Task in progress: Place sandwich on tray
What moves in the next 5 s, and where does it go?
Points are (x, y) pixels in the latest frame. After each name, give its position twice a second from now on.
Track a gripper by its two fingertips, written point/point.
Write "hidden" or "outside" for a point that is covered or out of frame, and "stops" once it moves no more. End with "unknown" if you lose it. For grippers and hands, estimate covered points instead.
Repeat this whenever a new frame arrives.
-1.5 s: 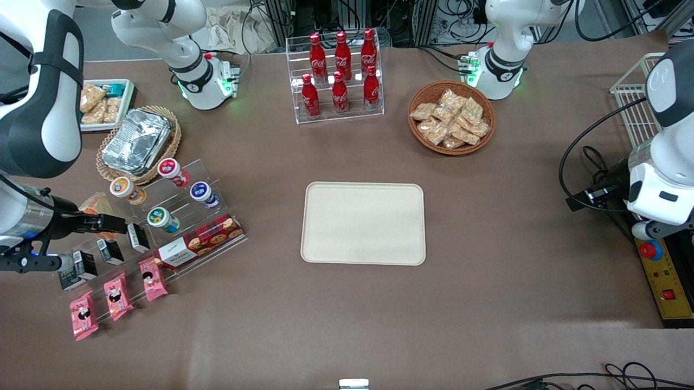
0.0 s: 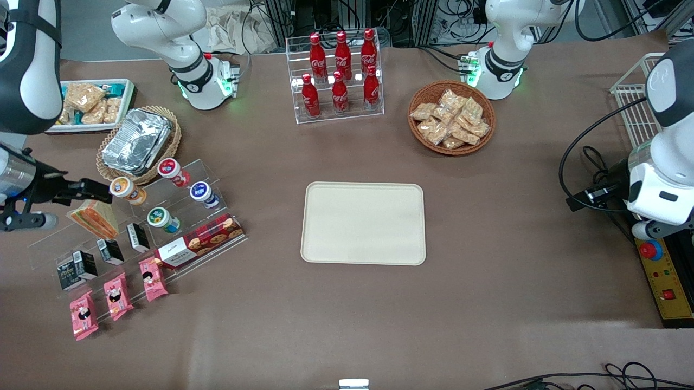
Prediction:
wrapped triangular sandwich: (94, 217) (94, 217) (94, 217) (94, 217) (94, 217) (93, 216) (99, 215) (152, 217) (268, 222) (331, 227) (337, 236)
gripper: (72, 202)/(110, 200) (45, 203)/(82, 192) (59, 215)/(94, 203) (66, 220)/(100, 209) (73, 223)/(105, 212) (83, 219)/(99, 212) (72, 213)/(89, 203) (144, 221)/(159, 206) (258, 228)/(266, 211) (331, 232)/(335, 217) (342, 242)/(344, 227)

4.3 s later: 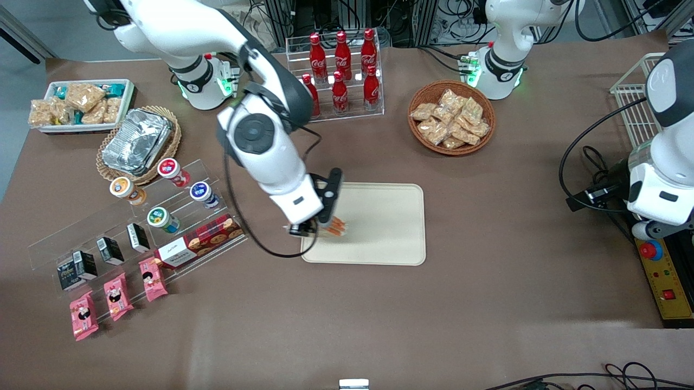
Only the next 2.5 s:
wrapped triangular sandwich: (329, 224) (335, 233) (339, 239) stops
gripper: (312, 231)/(317, 215) (342, 238)/(344, 224) (341, 244)/(343, 229) (340, 253)/(344, 225) (299, 257)/(311, 225) (195, 251)/(221, 220)

